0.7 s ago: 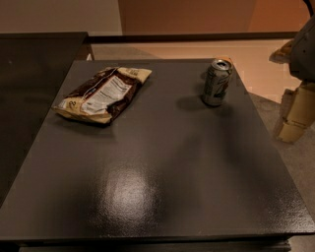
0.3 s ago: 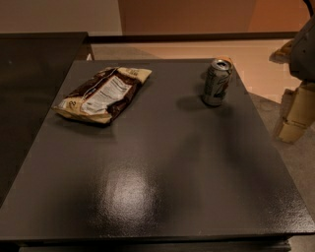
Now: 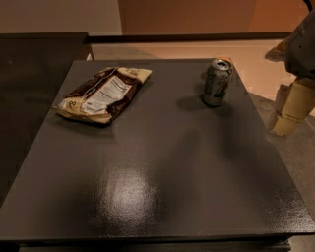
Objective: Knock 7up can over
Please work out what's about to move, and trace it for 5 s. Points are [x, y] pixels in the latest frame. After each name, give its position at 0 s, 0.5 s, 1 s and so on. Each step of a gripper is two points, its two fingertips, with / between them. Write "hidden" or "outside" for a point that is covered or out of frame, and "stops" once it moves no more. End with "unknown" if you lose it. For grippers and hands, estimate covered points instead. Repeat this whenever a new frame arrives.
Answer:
robot gripper: [274, 137]/[266, 57] [257, 123]/[258, 53] [245, 113]/[254, 50] [237, 104]/[252, 49] [228, 94]/[250, 48] [221, 94]/[244, 51] [217, 94]/[239, 52] [212, 91]/[229, 61] [208, 88]/[220, 69] [209, 86]/[218, 70] [208, 86]/[215, 70]

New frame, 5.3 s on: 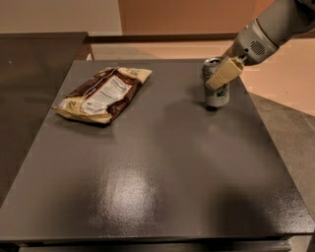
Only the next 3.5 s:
silver 7up can: [216, 82] [212, 91] [209, 100] [205, 107] [199, 109] [193, 111] [184, 118] [178, 124]
robot gripper: [208, 86]/[212, 70] [207, 97]/[208, 80] [205, 108]/[205, 89] [202, 116]/[201, 96] [196, 120]/[194, 100] [190, 124]/[187, 104] [190, 130]/[183, 103] [191, 134]/[181, 100]

